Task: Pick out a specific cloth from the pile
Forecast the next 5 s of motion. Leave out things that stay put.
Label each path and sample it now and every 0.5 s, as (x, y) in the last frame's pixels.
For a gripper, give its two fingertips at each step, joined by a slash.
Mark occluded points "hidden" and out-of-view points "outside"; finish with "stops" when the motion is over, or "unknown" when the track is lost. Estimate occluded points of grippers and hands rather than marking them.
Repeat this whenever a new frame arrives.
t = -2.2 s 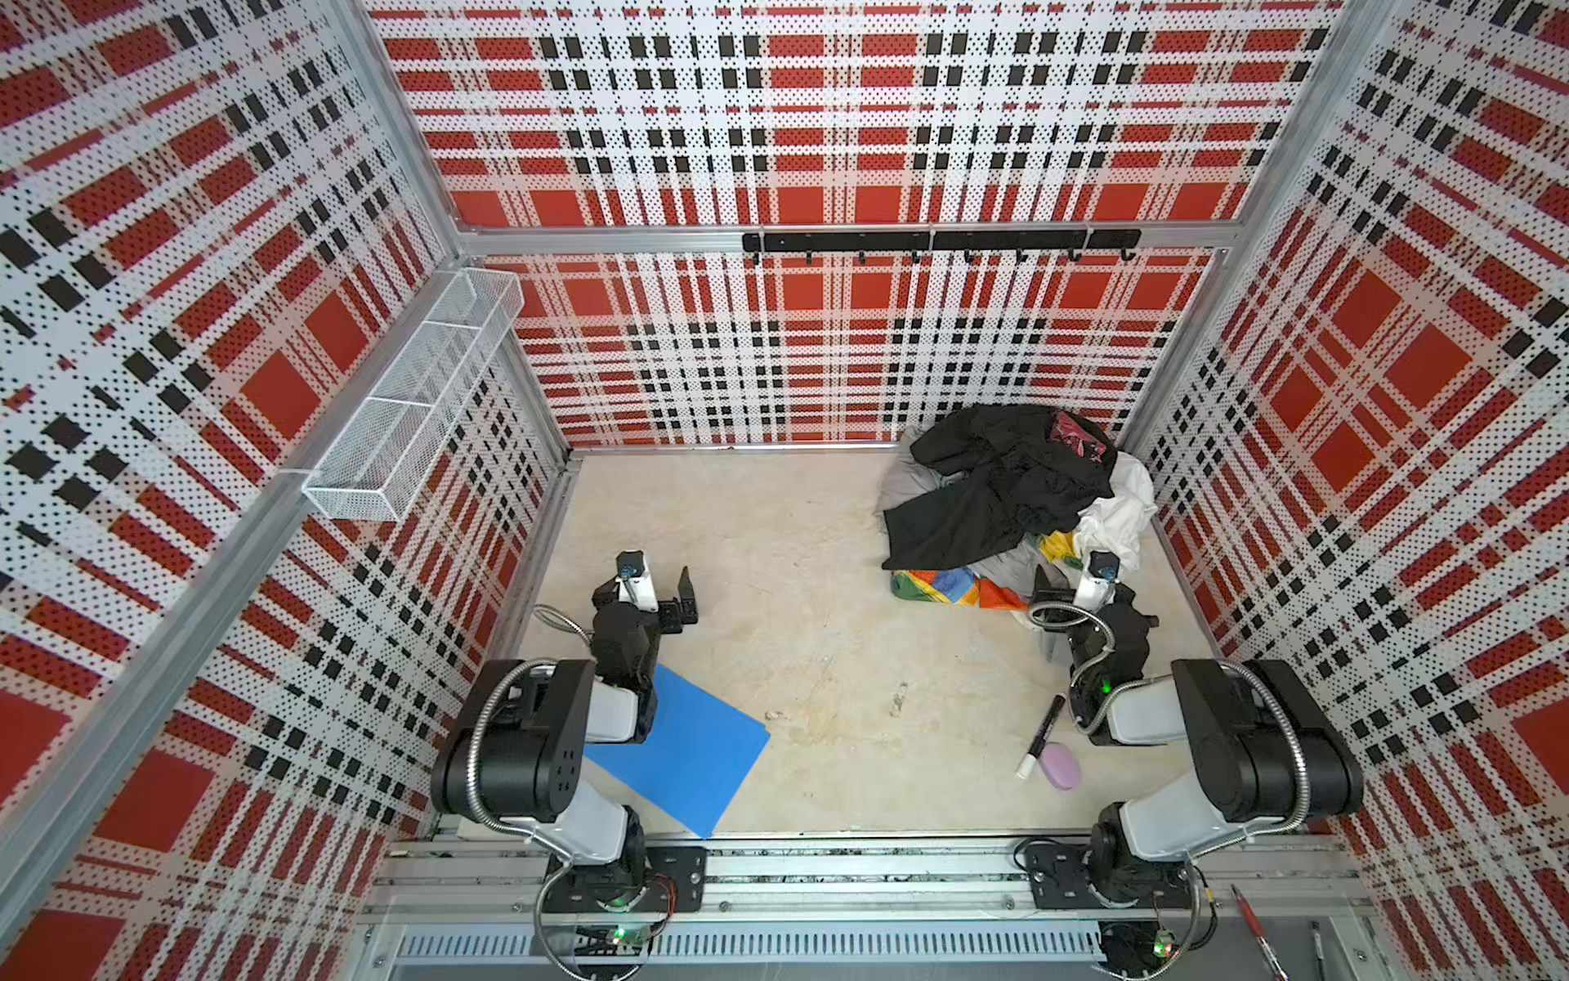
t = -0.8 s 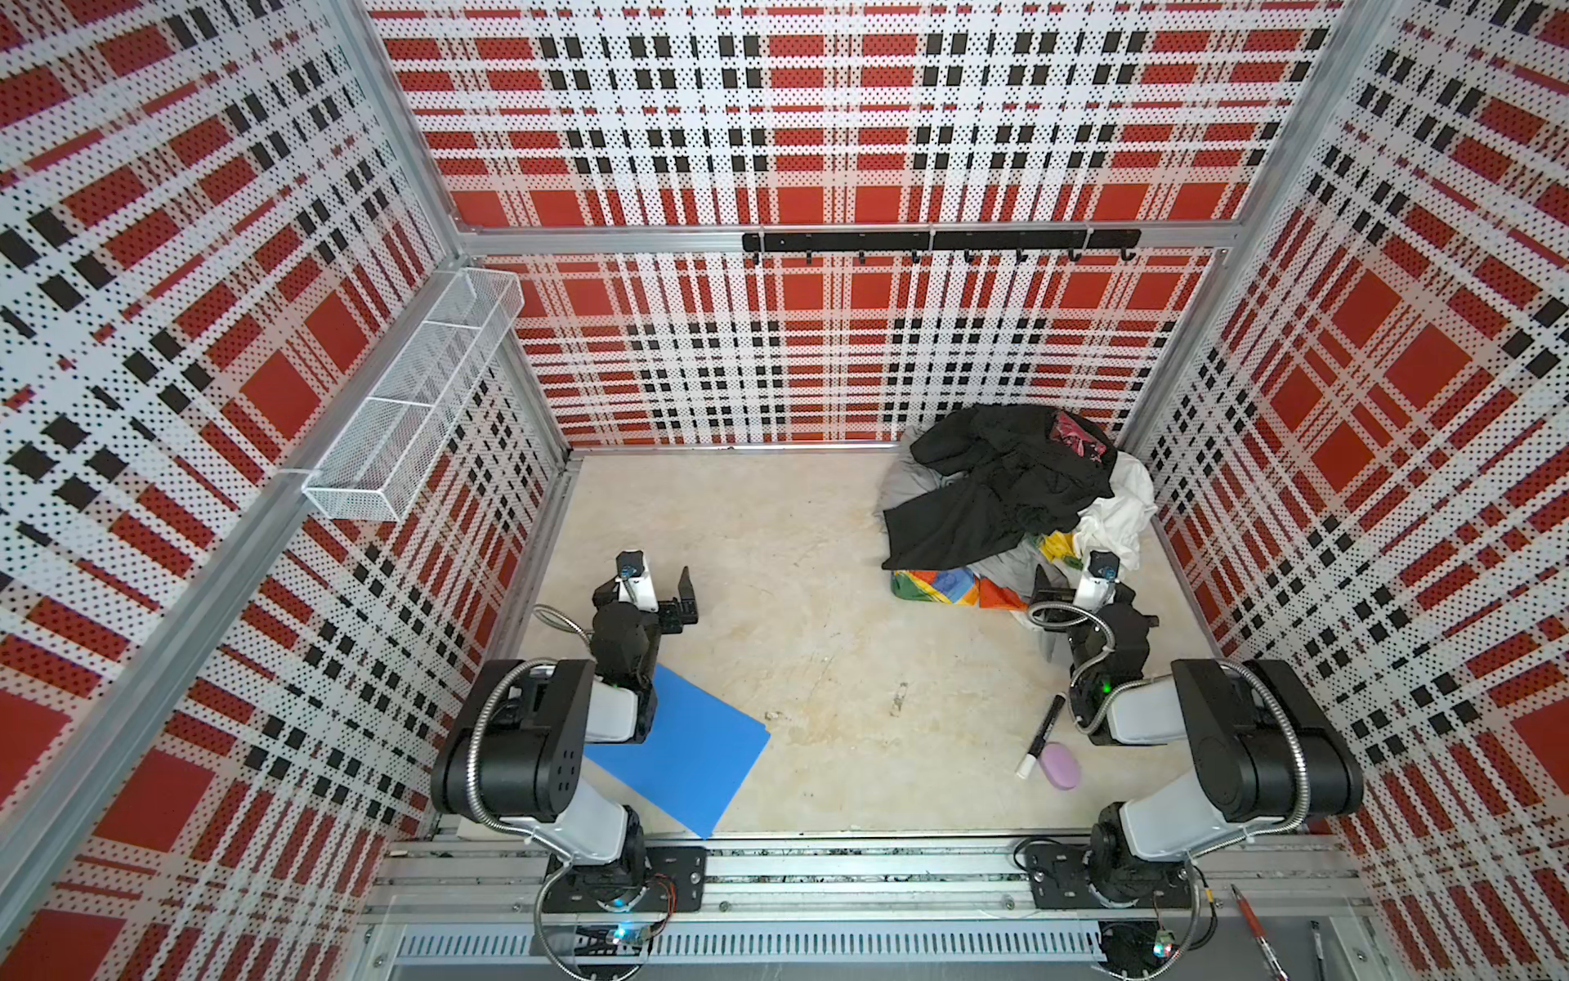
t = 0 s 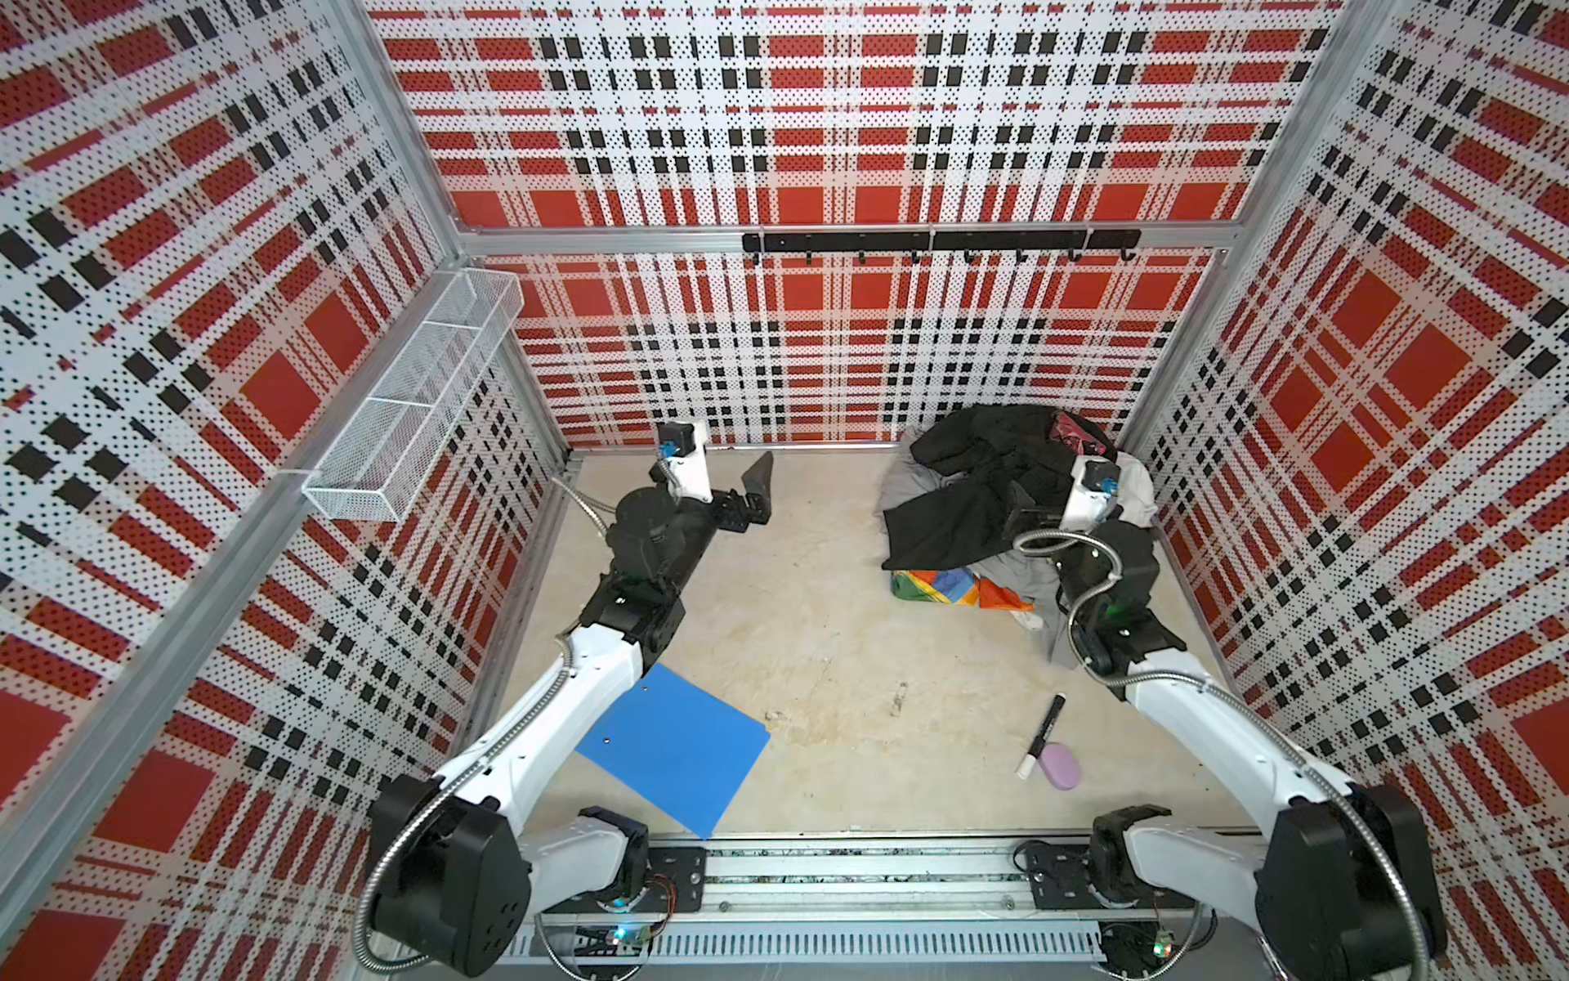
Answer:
black cloth: (995, 481) (995, 481) (998, 477) (1005, 466) (1014, 452) (1024, 482) (1016, 495) stops
gray cloth: (993, 537) (993, 537) (996, 539) (1007, 543) (992, 521) (963, 498) (973, 507) (978, 511) stops
white cloth: (1113, 513) (1113, 513) (1113, 513) (1113, 513) (1103, 529) (1088, 552) (1088, 552) (1090, 550) stops
robot's left gripper: (709, 448)/(771, 457) (794, 459)/(838, 487) (792, 469)/(835, 502) (799, 472)/(841, 507) (803, 477)/(845, 513) stops
robot's right gripper: (1015, 484)/(1079, 487) (940, 520)/(995, 513) (951, 538)/(997, 529) (972, 519)/(974, 518) (965, 416)/(967, 415) (1061, 369)/(1063, 369) (1114, 473)/(1129, 480) (1043, 409)/(1110, 421) (937, 467)/(987, 457) (932, 562)/(982, 552) (1002, 573)/(1017, 572)

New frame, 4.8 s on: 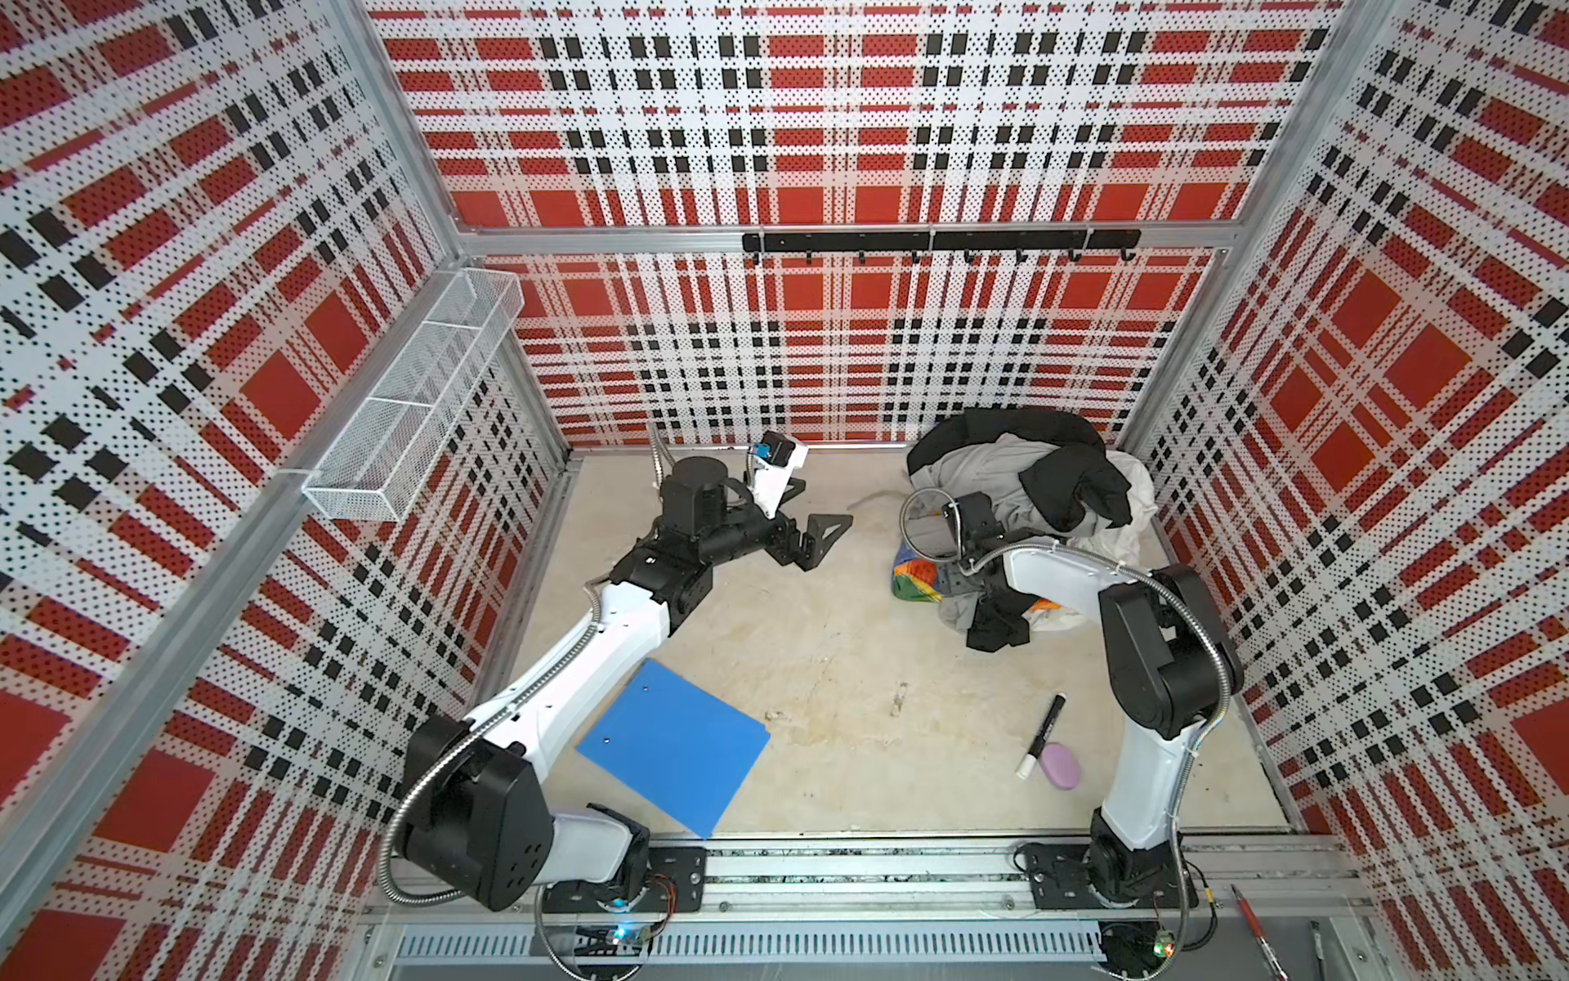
rainbow cloth: (990, 576) (992, 583) (994, 589) (991, 589) (989, 584) (986, 572) (995, 560) (1002, 548) (1012, 524) (1019, 516) (1031, 504)
black cloth: (1020, 495) (1028, 496) (1037, 498) (1037, 498) (1037, 498) (1037, 498) (1032, 500) (1030, 526) (1014, 543) stops
gray cloth: (988, 505) (991, 504) (1001, 504) (1004, 501) (1005, 500) (1005, 498) (1007, 500) (1008, 530) (1001, 525) (998, 520) (995, 507)
white cloth: (1096, 540) (1106, 542) (1122, 545) (1124, 546) (1125, 547) (1125, 547) (1123, 549) (1114, 568) (1099, 592) (1094, 594) (1079, 598)
robot's right gripper: (956, 575)/(1003, 568) (1058, 546)/(1075, 547) (1021, 537)/(1061, 538) (958, 586)/(998, 588) (951, 600)/(965, 601) (941, 574)/(942, 574) (949, 519)/(949, 519) (977, 451)/(978, 451) (997, 391)/(997, 391) (1028, 362)/(1029, 362) (1059, 318)/(1059, 318)

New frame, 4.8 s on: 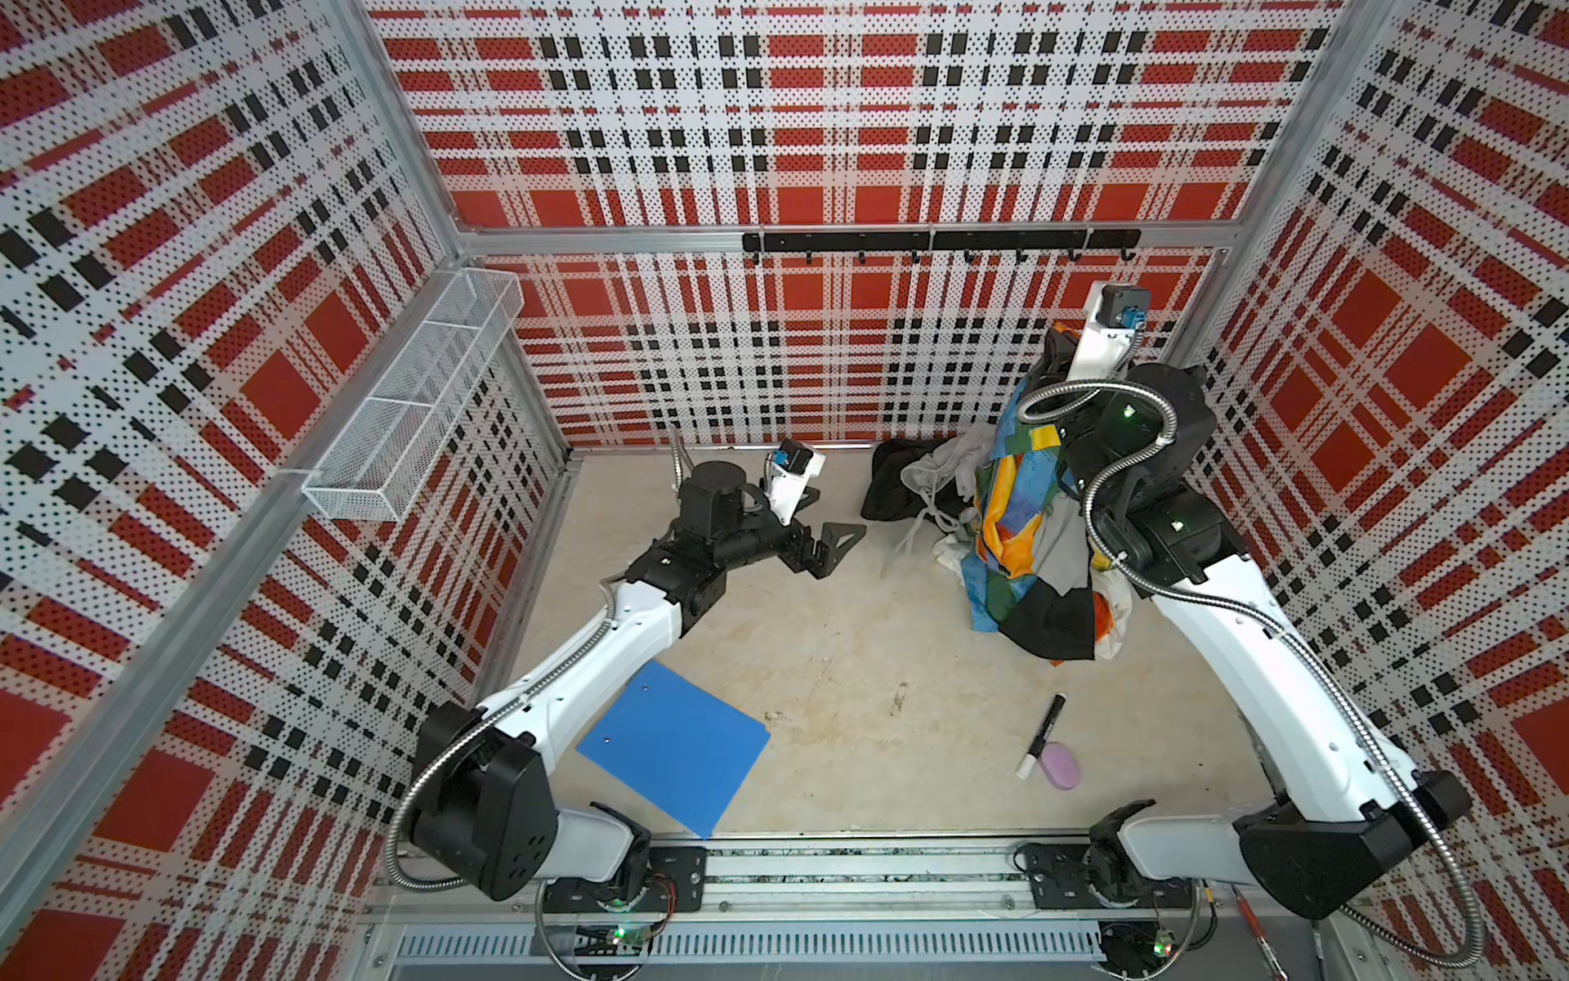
rainbow cloth: (1030, 505) (1035, 503) (1045, 489) (1057, 459) (1052, 464) (1035, 492) (1034, 501) (1014, 533) (984, 525) (956, 488) (963, 448)
gray cloth: (998, 510) (990, 500) (986, 498) (964, 507) (956, 518) (963, 529) (969, 535) (976, 542) (977, 551) (975, 561) (970, 565)
robot's left gripper: (823, 495)/(864, 532) (823, 498)/(865, 534) (825, 499)/(866, 534) (825, 499)/(866, 535) (841, 500)/(878, 537) (902, 540)/(933, 590) (972, 542)/(1001, 585) (987, 533)/(988, 534) (942, 469)/(943, 470) (945, 351)/(946, 352) (968, 276)/(970, 277)
robot's right gripper: (1052, 331)/(1052, 331) (1084, 285)/(1085, 285) (1127, 232)/(1128, 232) (1189, 134)/(1190, 134) (1211, 86)/(1211, 86) (1133, 170)/(1133, 170) (1148, 184)/(1149, 184) (1121, 295)/(1159, 302) (1037, 479)/(1106, 482) (1020, 595)/(1079, 595) (1016, 628)/(1062, 630)

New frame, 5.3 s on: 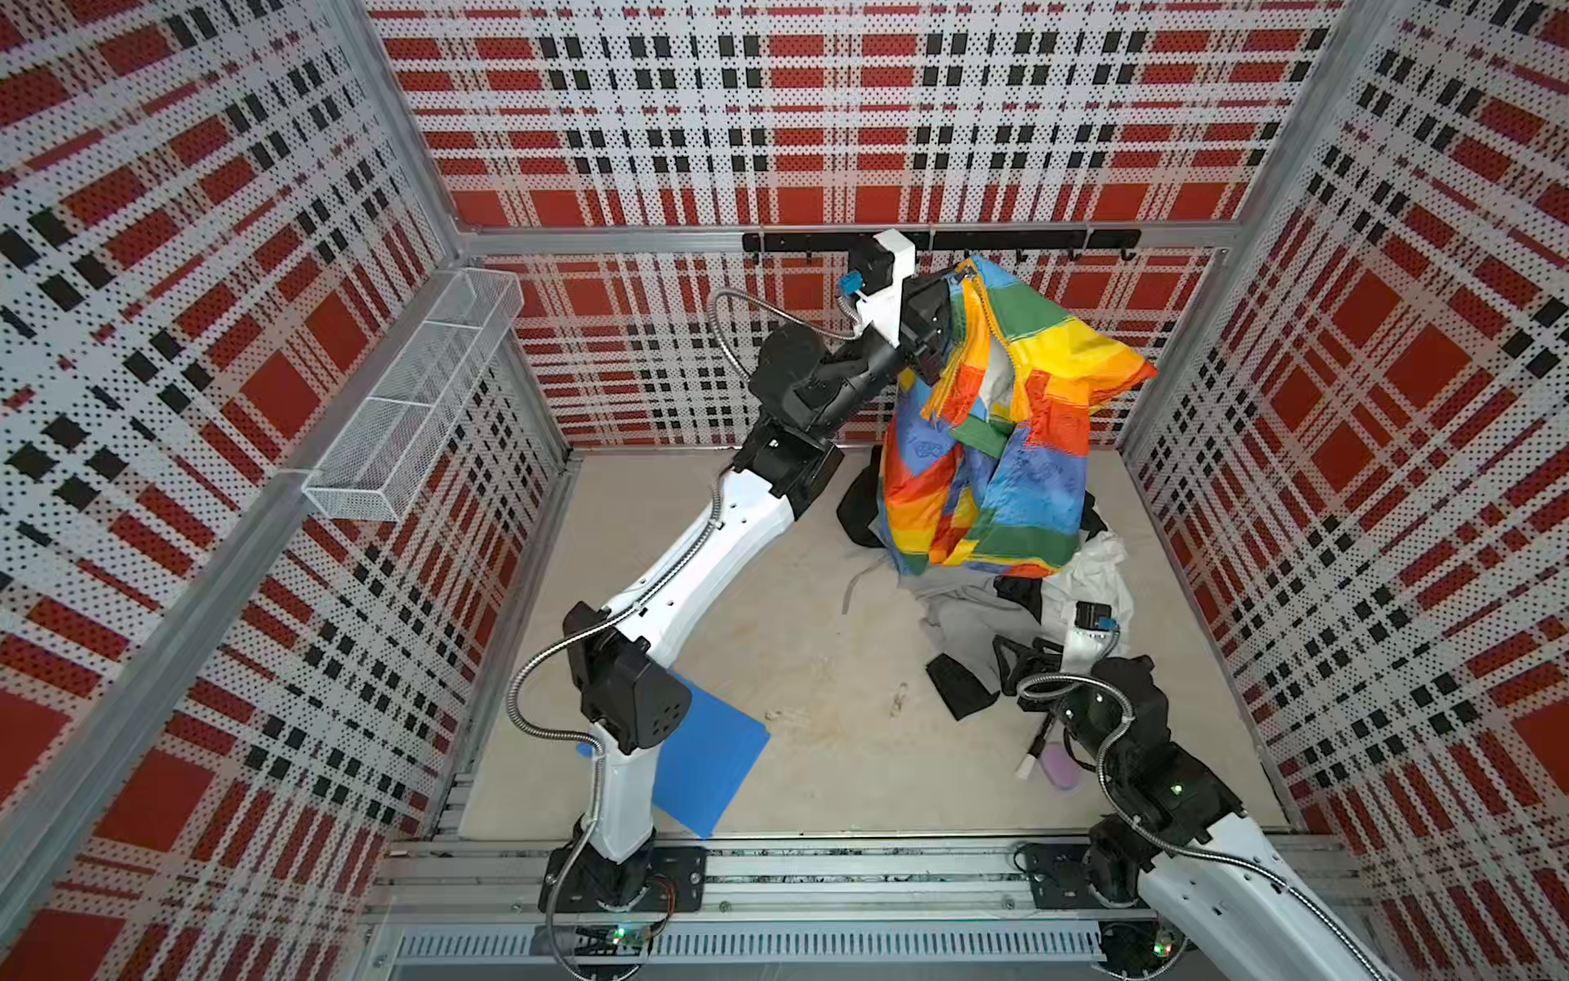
rainbow cloth: (1000, 422) (930, 424) (801, 435) (711, 446) (697, 453) (698, 502) (690, 533) (692, 551) stops
robot's left gripper: (969, 266)/(971, 267) (901, 258)/(903, 259) (745, 288)/(746, 289) (649, 312)/(651, 312) (641, 332)/(643, 332) (629, 386)/(630, 386) (652, 443)/(654, 443) (695, 498)/(696, 498) (699, 523)/(715, 521) (657, 452)/(713, 447) (693, 483)/(741, 492)
robot's right gripper: (996, 639)/(1034, 642) (980, 643)/(1029, 645) (961, 644)/(1005, 637) (951, 635)/(990, 622) (952, 626)/(991, 612) (954, 627)/(993, 613) (956, 627)/(995, 614) (958, 630)/(998, 617) (966, 632)/(1009, 621) (948, 608)/(994, 610) (932, 625)/(966, 633)

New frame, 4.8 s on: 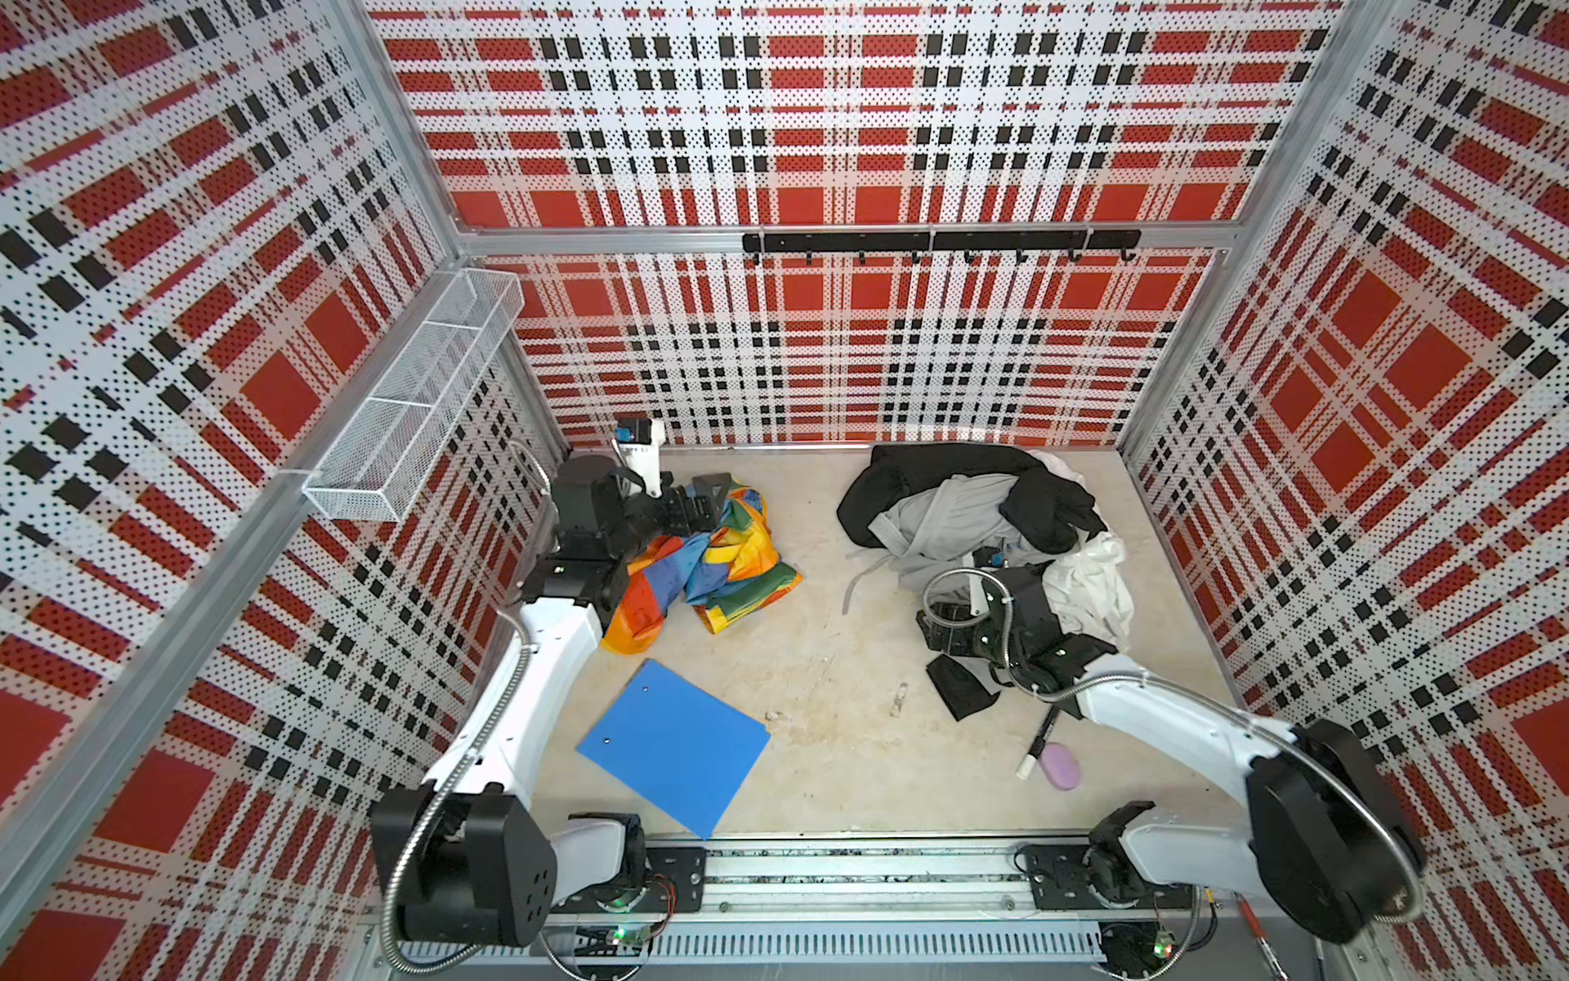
rainbow cloth: (691, 559) (691, 559) (691, 559) (695, 557) (708, 549) (713, 521) (733, 519) (733, 525) (733, 525) (733, 520) (733, 498)
robot's left gripper: (674, 475)/(727, 479) (698, 474)/(745, 486) (648, 508)/(702, 497) (613, 578)/(661, 550) (660, 542)/(661, 541) (676, 424)/(677, 424) (765, 492)/(765, 492) (716, 520)/(767, 519) (759, 485)/(809, 501) (783, 520)/(807, 526) (749, 462)/(751, 461)
robot's right gripper: (919, 615)/(956, 619) (958, 595)/(992, 606) (927, 582)/(976, 584) (920, 607)/(970, 605) (935, 612)/(985, 610) stops

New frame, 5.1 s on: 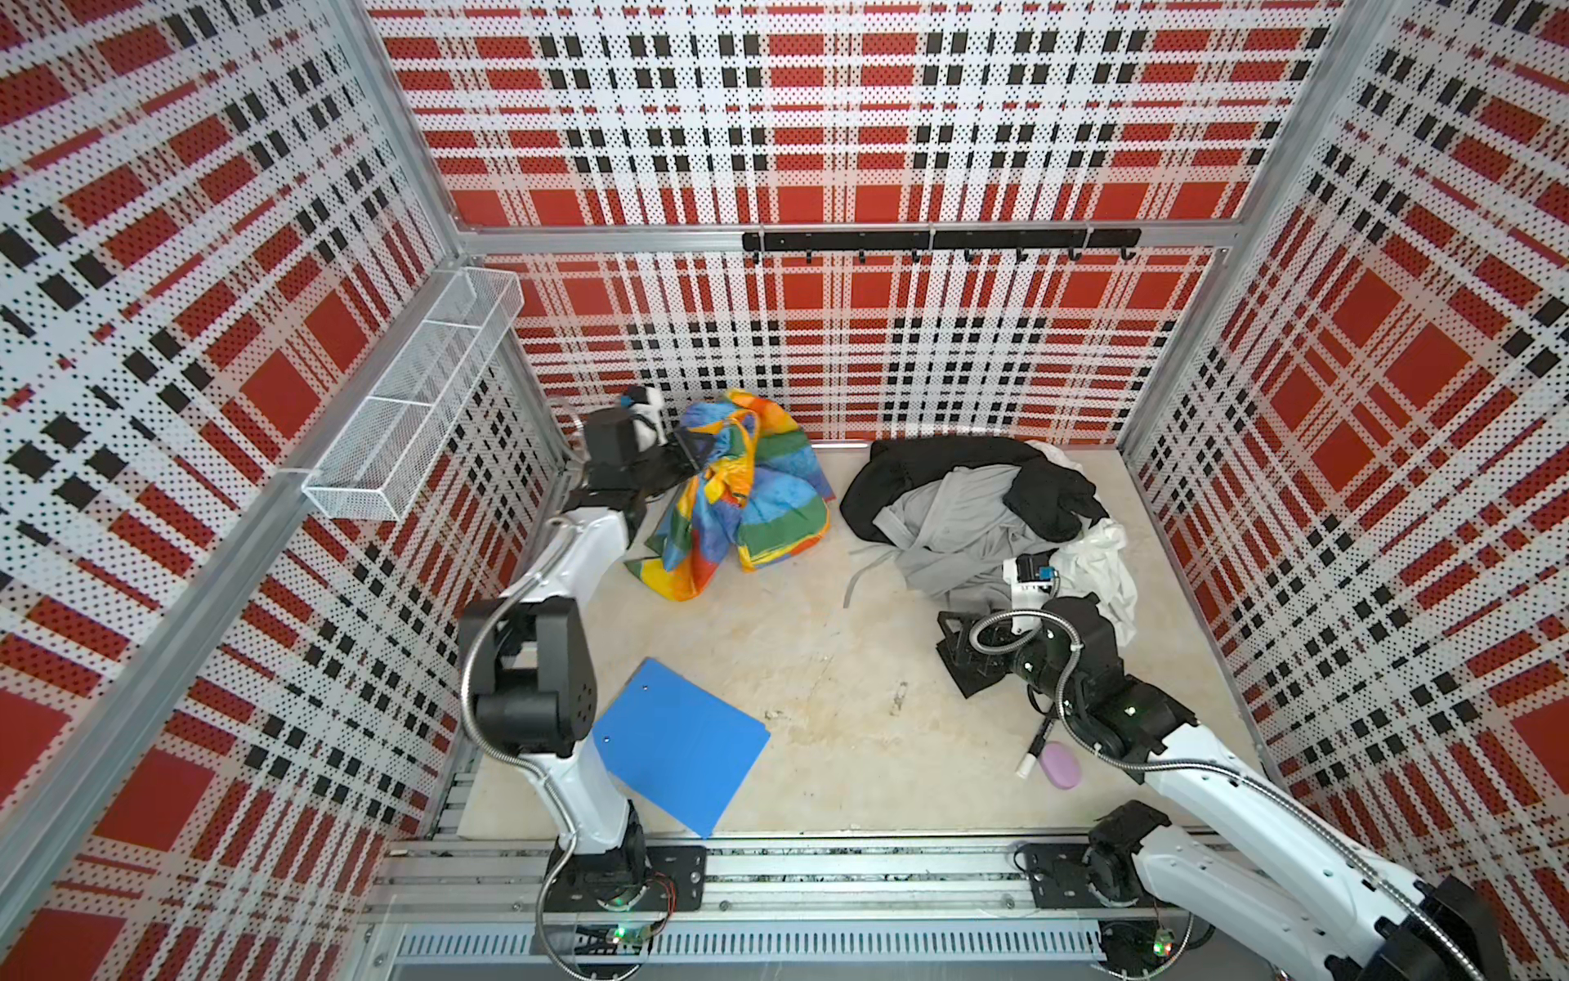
rainbow cloth: (733, 493) (667, 542) (682, 542) stops
robot's left gripper: (710, 440)/(712, 439) (638, 511)/(640, 509) (687, 519)/(706, 510) (682, 523)/(725, 505) (641, 463)/(697, 453) (643, 560)/(706, 555) (623, 587)/(687, 579) (626, 586)/(686, 582) (623, 571)/(682, 567) (622, 569)/(681, 565) (635, 567)/(693, 568)
robot's right gripper: (941, 616)/(992, 613) (936, 614)/(986, 613) (936, 615)/(986, 614) (939, 614)/(990, 614) (946, 611)/(998, 610) (974, 590)/(1032, 593) (1017, 579)/(1084, 586) (1042, 567)/(1110, 576) (1058, 581)/(1123, 592) (1067, 585)/(1130, 598) (1055, 581)/(1116, 592)

